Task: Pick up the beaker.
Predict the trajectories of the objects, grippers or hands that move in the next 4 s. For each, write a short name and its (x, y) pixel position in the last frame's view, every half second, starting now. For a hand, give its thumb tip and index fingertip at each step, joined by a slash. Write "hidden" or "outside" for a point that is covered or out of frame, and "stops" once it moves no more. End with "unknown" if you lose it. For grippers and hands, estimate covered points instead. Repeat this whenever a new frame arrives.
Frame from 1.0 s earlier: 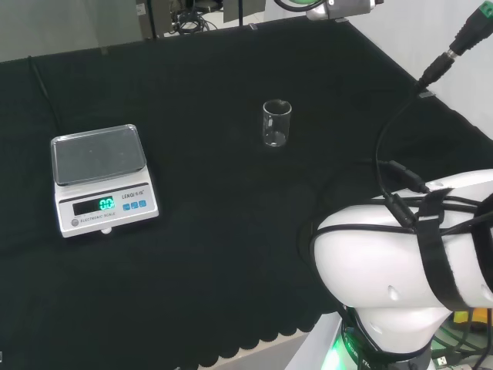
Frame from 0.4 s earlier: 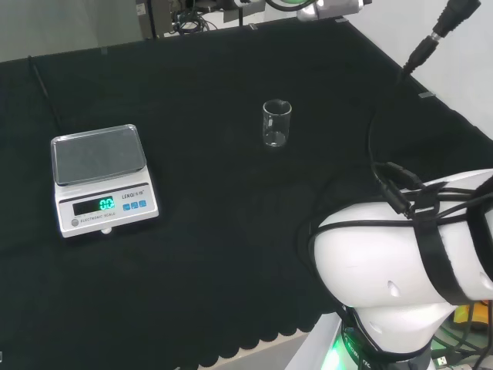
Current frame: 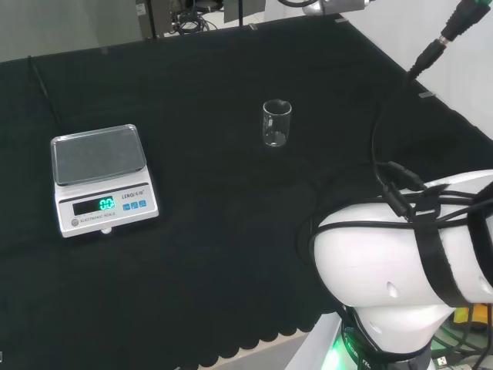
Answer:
white robot hand: outside (230, 18)/(297, 32) (241, 50)/(297, 57) (246, 78)/(294, 86) (248, 95)/(293, 106) (247, 109)/(291, 119) (247, 121)/(289, 128) (256, 127)/(291, 131) (264, 131)/(291, 133)

